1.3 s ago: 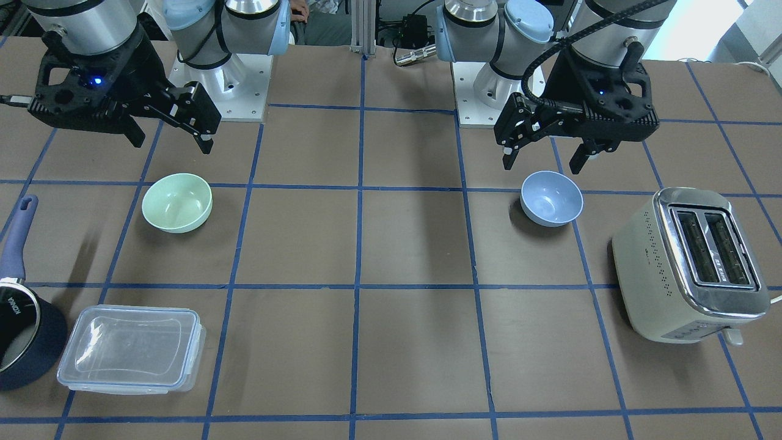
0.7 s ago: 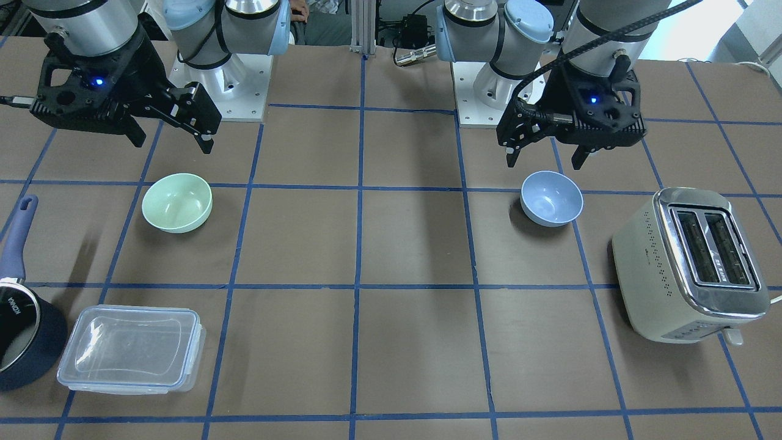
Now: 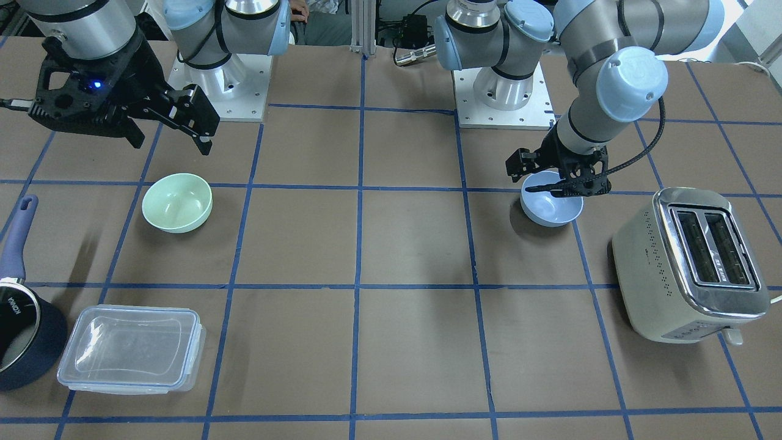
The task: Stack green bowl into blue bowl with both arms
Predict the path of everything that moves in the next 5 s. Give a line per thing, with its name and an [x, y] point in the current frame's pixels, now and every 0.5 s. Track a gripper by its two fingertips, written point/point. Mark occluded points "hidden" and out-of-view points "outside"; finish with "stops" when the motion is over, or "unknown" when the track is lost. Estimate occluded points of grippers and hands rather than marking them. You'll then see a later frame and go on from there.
blue bowl: [551, 199] [551, 199] [537, 204] [488, 222] [440, 239] [404, 253] [387, 262] [369, 271] [362, 275] stops
robot's left gripper: [558, 175]/[515, 178] [547, 191]/[510, 197] [535, 200]/[514, 204] [520, 214]/[518, 214] [434, 239]/[431, 240] [353, 263]/[351, 264] [347, 274]/[335, 275] [449, 271]/[400, 271] [549, 184]/[491, 178] [573, 157]/[512, 153] [574, 155]/[514, 154]
robot's right gripper: [206, 150]/[144, 144] [207, 149]/[145, 143] [209, 149]/[147, 142] [210, 149]/[148, 143] [208, 150]/[146, 144] [207, 150]/[145, 144] [205, 151]/[143, 145] [163, 161]/[103, 157] [140, 186]/[88, 187] [161, 203]/[121, 204] [158, 208]/[135, 207]

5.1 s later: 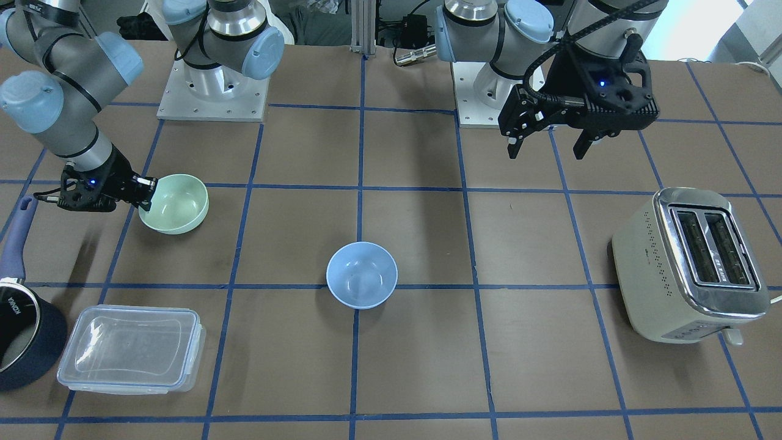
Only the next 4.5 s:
green bowl: [174, 204] [182, 218] [218, 237] [308, 263] [328, 266] [348, 269] [362, 271] stops
robot's right gripper: [153, 208]/[140, 208] [147, 213]/[145, 214] [181, 243]/[179, 243] [285, 264]/[283, 264] [328, 264]/[326, 263] [330, 265]/[328, 265] [340, 266]/[311, 265] [321, 232]/[267, 230] [298, 187]/[237, 189] [260, 162]/[200, 166]

